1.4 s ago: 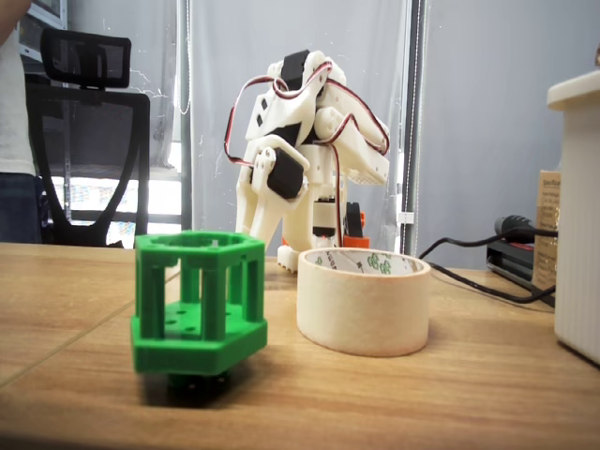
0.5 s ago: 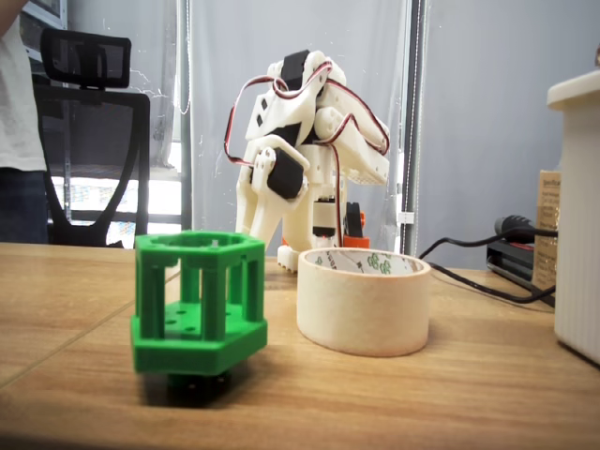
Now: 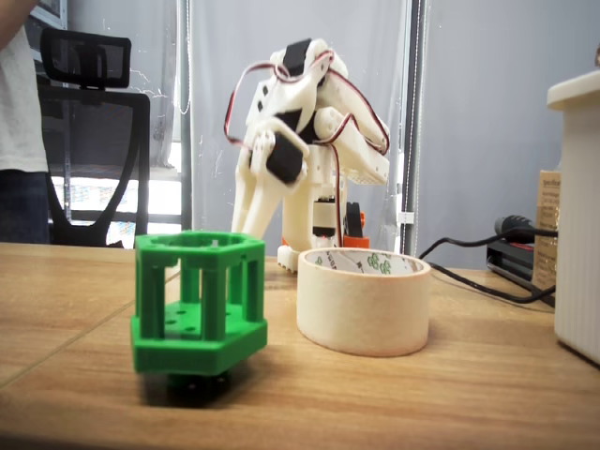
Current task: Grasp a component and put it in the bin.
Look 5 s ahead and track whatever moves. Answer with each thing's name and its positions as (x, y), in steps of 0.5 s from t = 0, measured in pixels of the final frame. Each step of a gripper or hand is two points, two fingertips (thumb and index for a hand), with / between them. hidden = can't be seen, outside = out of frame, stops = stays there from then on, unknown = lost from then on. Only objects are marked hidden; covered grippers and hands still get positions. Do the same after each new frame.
white robot gripper: (231, 262)/(237, 264) (219, 211)/(232, 211) (208, 160)/(226, 158) (197, 110)/(220, 104) (182, 147)/(212, 151) (184, 142)/(225, 142) (190, 178)/(232, 180) (164, 189)/(199, 193) (149, 208)/(179, 214) (152, 219)/(182, 228) (155, 212)/(189, 223)

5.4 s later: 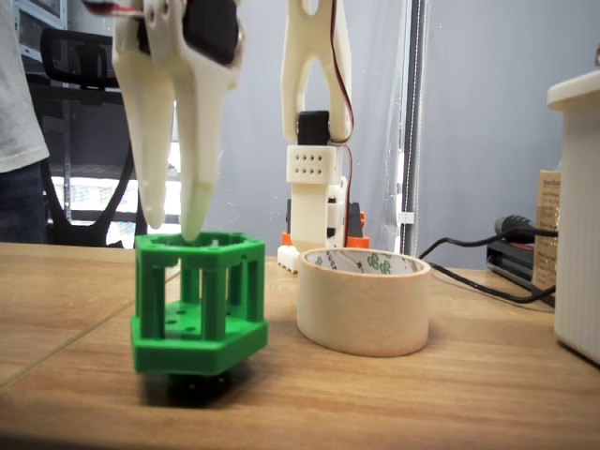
green hexagonal plastic component: (200, 308) (195, 306) (191, 304) (188, 303) (174, 251) (131, 144) (305, 56) (411, 66) (379, 126) (367, 162) (360, 192)
white robot gripper: (156, 228)/(189, 240) (161, 249)/(190, 265) (167, 270)/(192, 289) (168, 278)/(185, 293) (157, 205)/(168, 214) (138, 82)/(144, 92) outside outside (357, 77)/(377, 82) (352, 104)/(371, 109) (346, 139)/(365, 142)

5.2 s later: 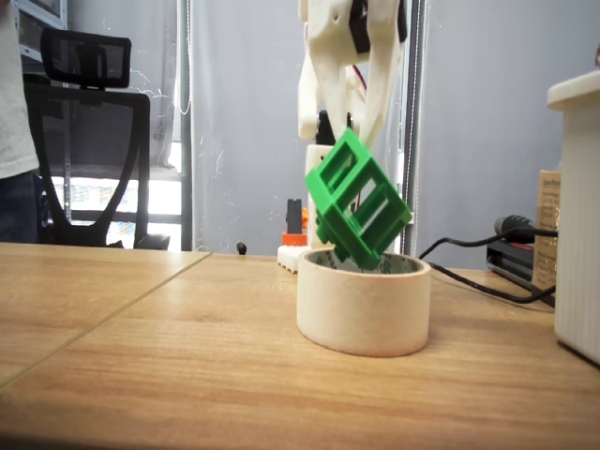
green hexagonal plastic component: (357, 203) (354, 215) (352, 227) (356, 243) (360, 259) stops
white robot gripper: (344, 153)/(362, 156) (341, 164)/(359, 168) (339, 166)/(359, 171) (344, 133)/(371, 134) (349, 99)/(383, 96) (297, 83)/(321, 82) (231, 71)/(240, 74) (225, 165)/(231, 168) (236, 240)/(241, 243) (241, 266)/(247, 269) (243, 285)/(248, 287)

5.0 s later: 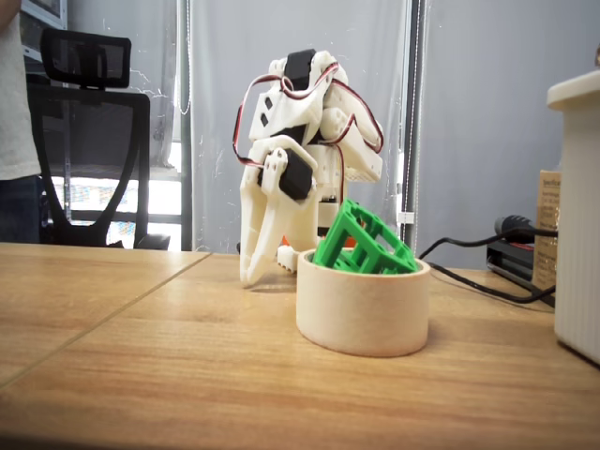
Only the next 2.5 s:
human hand: outside outside outside (10, 193)/(3, 205) (11, 208)/(3, 219) (12, 223)/(4, 234)

